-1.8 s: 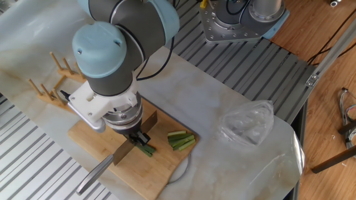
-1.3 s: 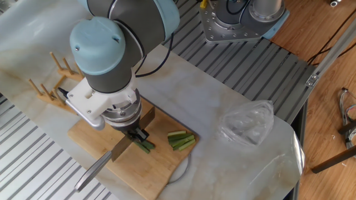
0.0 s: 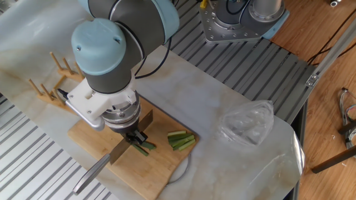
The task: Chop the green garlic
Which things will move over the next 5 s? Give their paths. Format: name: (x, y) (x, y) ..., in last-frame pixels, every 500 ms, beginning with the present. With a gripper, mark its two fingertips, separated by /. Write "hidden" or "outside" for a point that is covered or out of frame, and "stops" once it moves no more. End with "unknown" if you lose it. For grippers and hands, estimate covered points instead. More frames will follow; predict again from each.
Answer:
kitchen knife with steel handle: (118, 149) (118, 149) (117, 149) (115, 150) (114, 151) (113, 154) (113, 155) (112, 156) (112, 156) (113, 156) (115, 154)
long green garlic stalk: (126, 138) (126, 137) (125, 137) (124, 138) (123, 139) (121, 144) (121, 144) (120, 144) (121, 144) (122, 144) (123, 143)
gripper: (131, 138)/(130, 138) (129, 139)/(129, 139) (129, 138)/(129, 138) (127, 140)/(127, 140) (125, 144)/(124, 144) (125, 145)/(125, 144) (126, 145)/(125, 145) (124, 146)/(124, 145) (125, 147)/(124, 146) (127, 144)/(127, 144) (128, 144)/(127, 143)

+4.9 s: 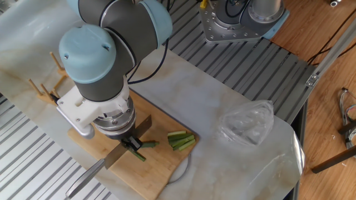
kitchen knife with steel handle: (115, 154) (116, 153) (120, 147) (121, 146) (120, 146) (118, 147) (118, 149) (120, 149) stops
gripper: (127, 144)/(127, 143) (129, 144)/(128, 143) (132, 139)/(131, 138) (133, 135)/(132, 134) (132, 135)/(132, 135) (130, 137)/(130, 136) (130, 139)/(129, 138) (132, 140)/(131, 139) stops

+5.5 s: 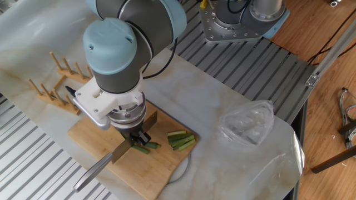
kitchen knife with steel handle: (122, 149) (125, 148) (126, 148) (127, 148) (124, 149) (122, 150) (120, 153) (116, 154) (115, 156) (117, 157) (122, 153)
gripper: (134, 139)/(133, 139) (137, 138)/(137, 138) (139, 138)/(138, 138) (139, 138)/(138, 137) (135, 140)/(134, 140) (134, 141)/(134, 141) (131, 144)/(130, 144) (129, 144)/(128, 144) (127, 148)/(126, 147) (130, 146)/(129, 146) (133, 145)/(133, 145)

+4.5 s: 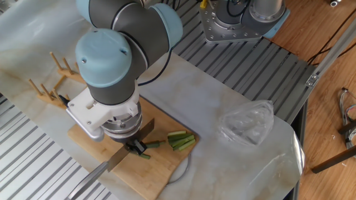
kitchen knife with steel handle: (117, 157) (122, 153) (123, 151) (123, 152) (121, 154) (119, 156) stops
gripper: (130, 146)/(129, 146) (133, 145)/(133, 145) (135, 141)/(135, 141) (136, 141)/(135, 141) (133, 141)/(132, 141) (132, 144)/(132, 144) (128, 148)/(128, 148) (129, 150)/(128, 149) (130, 149)/(129, 149) (131, 150)/(130, 150) (133, 149)/(132, 149)

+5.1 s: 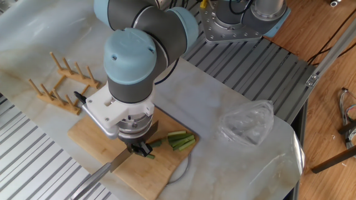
kitchen knife with steel handle: (120, 158) (123, 157) (123, 156) (124, 155) (124, 154) (125, 154) (125, 153) (126, 151) (125, 151) (128, 148) (128, 148)
gripper: (133, 149)/(132, 148) (135, 146)/(135, 146) (136, 146)/(135, 146) (135, 148)/(135, 148) (137, 146)/(136, 145) (137, 146)/(137, 146) (137, 145)/(137, 145) (137, 143)/(137, 142) (138, 139)/(138, 139) stops

